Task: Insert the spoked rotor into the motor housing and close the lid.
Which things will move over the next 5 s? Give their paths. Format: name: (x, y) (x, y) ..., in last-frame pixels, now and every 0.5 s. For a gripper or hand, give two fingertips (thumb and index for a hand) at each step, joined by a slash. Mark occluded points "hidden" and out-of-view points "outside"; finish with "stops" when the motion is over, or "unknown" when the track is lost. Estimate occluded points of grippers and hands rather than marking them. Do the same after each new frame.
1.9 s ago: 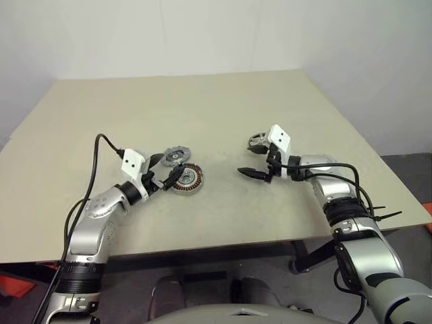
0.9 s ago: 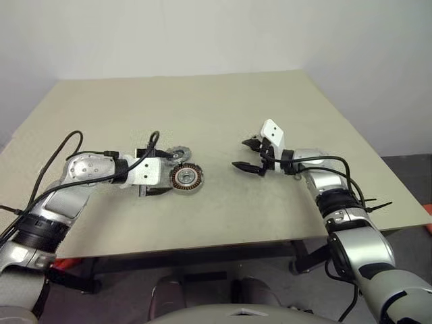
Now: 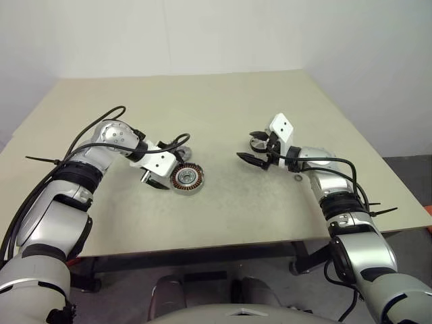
gray motor lid: (177, 155) (178, 155) (179, 155) (181, 155) (182, 155) (182, 155) (182, 155) (182, 155) (183, 155) (189, 156) (193, 155)
left gripper: (170, 189)/(184, 164) (170, 188)/(186, 165) (171, 190)/(188, 168) (171, 193)/(190, 171) (171, 196)/(193, 175) (171, 196)/(193, 176) (172, 195)/(193, 176) (173, 194)/(193, 176) (172, 196)/(190, 179) (175, 194)/(188, 181) (178, 192)/(189, 181)
right gripper: (236, 153)/(249, 134) (236, 150)/(251, 132) (236, 149)/(251, 131) (235, 148)/(251, 130) (233, 146)/(251, 130) (233, 145)/(251, 129) (234, 144)/(252, 128) (234, 143)/(252, 128) (234, 142)/(253, 128) (235, 141)/(254, 126) (239, 134)/(259, 120)

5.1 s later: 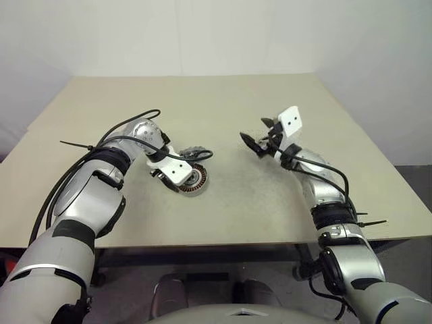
motor housing with copper coils: (192, 180) (217, 170) (237, 167) (246, 173) (242, 173) (241, 173) (239, 173) stops
gray motor lid: (194, 155) (217, 148) (239, 148) (249, 149) (250, 151) (248, 150) (246, 150) (243, 150) stops
small metal ring: hidden hidden hidden hidden hidden (308, 182) (307, 181) (304, 180) (304, 179) (285, 165) (261, 149)
left gripper: (179, 192)/(189, 181) (205, 182)/(215, 171) (223, 179)/(234, 169) (227, 184)/(244, 170) (218, 178)/(229, 137) (202, 151)/(193, 132) (194, 142)/(177, 134) (209, 153)/(192, 142) (206, 154)/(189, 143) (204, 152)/(187, 142) (202, 151)/(184, 140)
right gripper: (240, 132)/(261, 118) (246, 105)/(271, 93) (246, 105)/(272, 93) (247, 105)/(273, 92) (244, 102)/(269, 90) (256, 131)/(277, 116) (279, 157)/(295, 139) (296, 180)/(315, 168) (300, 180)/(311, 171) (281, 166)/(288, 160) (258, 151)/(262, 145)

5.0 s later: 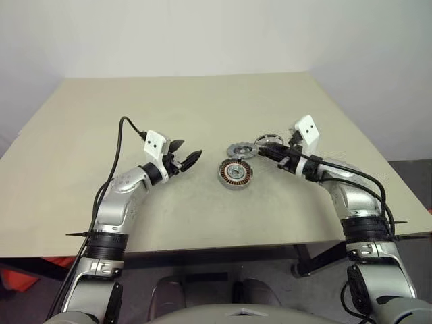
small metal ring: (261, 149) (231, 167) (234, 170) stops
left gripper: (202, 151)/(184, 140) (199, 150)/(181, 140) (196, 150)/(178, 141) (194, 149)/(175, 140) (193, 149)/(175, 141) (192, 151)/(173, 141) (191, 151)/(172, 142) stops
right gripper: (258, 151)/(262, 145) (227, 167)/(232, 162) (230, 172)/(235, 165) (228, 175)/(237, 162) (229, 166)/(232, 159) (228, 162)/(232, 159) (235, 145)/(238, 142) (276, 128)/(277, 125) (280, 135)/(280, 132) (269, 143)/(268, 139) (265, 144)/(265, 140)

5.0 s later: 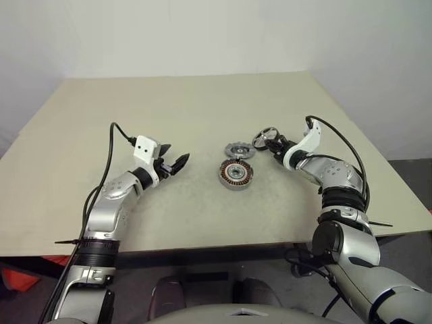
spoked rotor: (266, 139) (267, 122) (238, 149) (237, 166) (237, 167) (237, 170) (239, 169) (242, 169) stops
right gripper: (265, 144)/(265, 140) (267, 127)/(266, 123) (243, 155)/(242, 151) (241, 171)/(241, 167) (240, 172)/(240, 167) (246, 176)/(243, 163) (252, 172)/(249, 163) (254, 171)/(252, 165) (257, 171)/(254, 165) (249, 170)/(251, 163) (238, 168)/(247, 160)

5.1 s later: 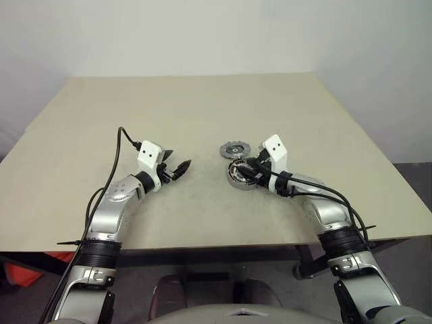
motor housing with copper coils: (244, 173) (243, 173) (241, 173) (241, 173) (240, 172) (239, 171) (237, 165) (229, 160) (222, 164) (216, 169) (214, 174)
gray motor lid: (236, 150) (234, 150) (232, 150) (232, 148) (231, 148) (234, 147) (247, 140) (242, 143) hidden hidden hidden
spoked rotor: (244, 171) (243, 171) (241, 171) (242, 170) (240, 169) (240, 168) (238, 162) (231, 156) (223, 161) (216, 166) (213, 171)
left gripper: (191, 160)/(173, 151) (191, 157)/(173, 148) (194, 156)/(175, 147) (188, 158)/(169, 150) (188, 157)/(169, 150) (188, 157)/(169, 150) (187, 157)/(168, 150) (187, 158)/(168, 150) (186, 160)/(166, 152) stops
right gripper: (236, 167)/(246, 159) (239, 160)/(244, 148) (269, 162)/(258, 139) (275, 180)/(253, 162) (267, 181)/(251, 169) (258, 178)/(251, 170) (251, 174)/(246, 168) (233, 169)/(235, 161) (221, 171)/(223, 164) (211, 175)/(214, 168) (206, 176)/(212, 167)
human hand: outside outside outside outside outside outside outside (423, 139)/(417, 142) (393, 116)/(386, 120) (351, 101)/(342, 105) (266, 120)/(253, 123)

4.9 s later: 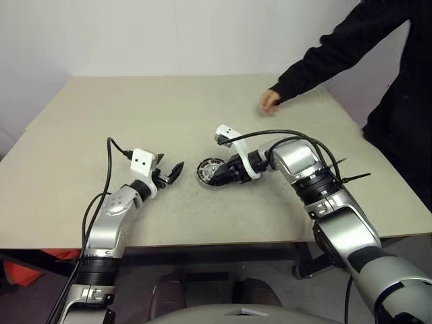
motor housing with copper coils: (213, 173) (215, 174) (222, 178) (232, 184) (230, 184) (230, 184) (229, 184) (227, 184) (225, 178) (223, 172) (225, 169)
gray motor lid: hidden (246, 171) (231, 169) (211, 167) (203, 167) (203, 167) (202, 167) (200, 167) (214, 150) (220, 149) (231, 147)
spoked rotor: (213, 171) (215, 171) (222, 176) (232, 181) (230, 182) (230, 182) (229, 182) (227, 182) (226, 175) (225, 170) (227, 166)
right gripper: (208, 183)/(213, 176) (200, 149)/(209, 131) (210, 152)/(218, 130) (221, 160)/(228, 133) (263, 186)/(248, 159) (263, 189)/(242, 171) (261, 190)/(240, 173) (252, 189)/(236, 175) (247, 185)/(237, 177) (240, 181)/(236, 175) (233, 178)/(233, 170)
human hand: (277, 109)/(265, 113) (225, 161)/(206, 162) (283, 132)/(268, 137) (356, 97)/(349, 105) outside outside outside outside outside outside outside

